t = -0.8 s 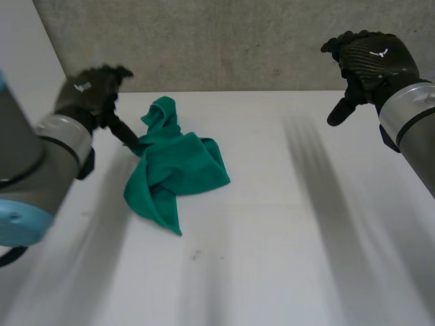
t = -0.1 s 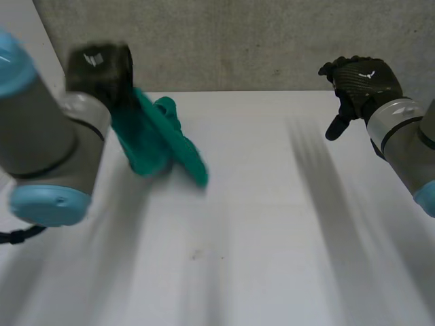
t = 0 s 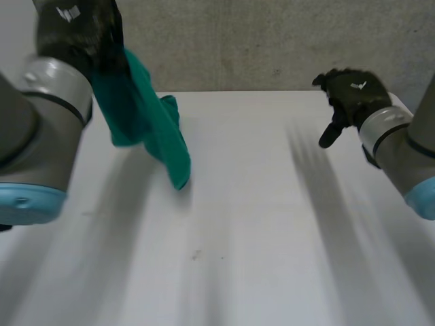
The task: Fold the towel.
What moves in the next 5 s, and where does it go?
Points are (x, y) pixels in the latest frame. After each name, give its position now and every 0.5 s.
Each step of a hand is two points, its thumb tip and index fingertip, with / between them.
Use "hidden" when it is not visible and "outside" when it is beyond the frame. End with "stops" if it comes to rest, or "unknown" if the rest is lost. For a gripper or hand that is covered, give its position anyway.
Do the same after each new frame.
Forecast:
green towel: (144, 114) (167, 103) (197, 118) (221, 183) (231, 199) (232, 125) (233, 60) (237, 106) (241, 151) (231, 166) (220, 162)
left hand: (125, 73)/(121, 49) outside (49, 29)/(53, 10) (116, 168)/(117, 124) (175, 199)/(189, 158) (155, 110)/(168, 83) (126, 32)/(133, 17) (132, 84)/(138, 66) (138, 137)/(144, 116) (139, 142)/(143, 121) (136, 125)/(138, 104)
right hand: (322, 145)/(314, 84) (209, 194)/(207, 175) (278, 123)/(272, 97) (296, 171)/(284, 145) (298, 184)/(280, 157) (309, 111)/(298, 86) (321, 54)/(318, 29) (328, 128)/(319, 98) (335, 202)/(320, 167) (324, 230)/(309, 195) (312, 217)/(301, 188)

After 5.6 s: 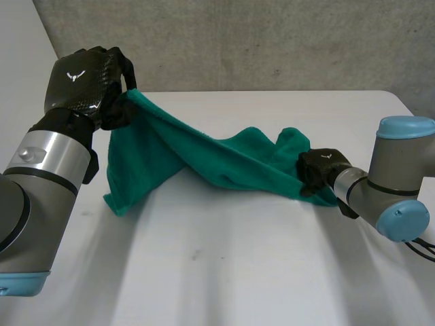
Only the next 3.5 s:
green towel: (211, 160) (212, 164) (227, 173) (229, 128) (227, 96) (223, 164) (221, 174) (223, 177)
left hand: (131, 111)/(133, 90) (127, 116)/(126, 95) (121, 153)/(120, 135) (113, 95)/(113, 77) (111, 99)/(110, 81) (125, 198)/(126, 173) (123, 197)/(132, 157) (124, 206)/(145, 177)
right hand: (304, 194)/(300, 174) (311, 196)/(302, 179) (373, 169)/(356, 148) (377, 84)/(365, 65) (349, 98)/(338, 75) (333, 196)/(320, 174) (349, 200)/(338, 179) (345, 210)/(332, 188)

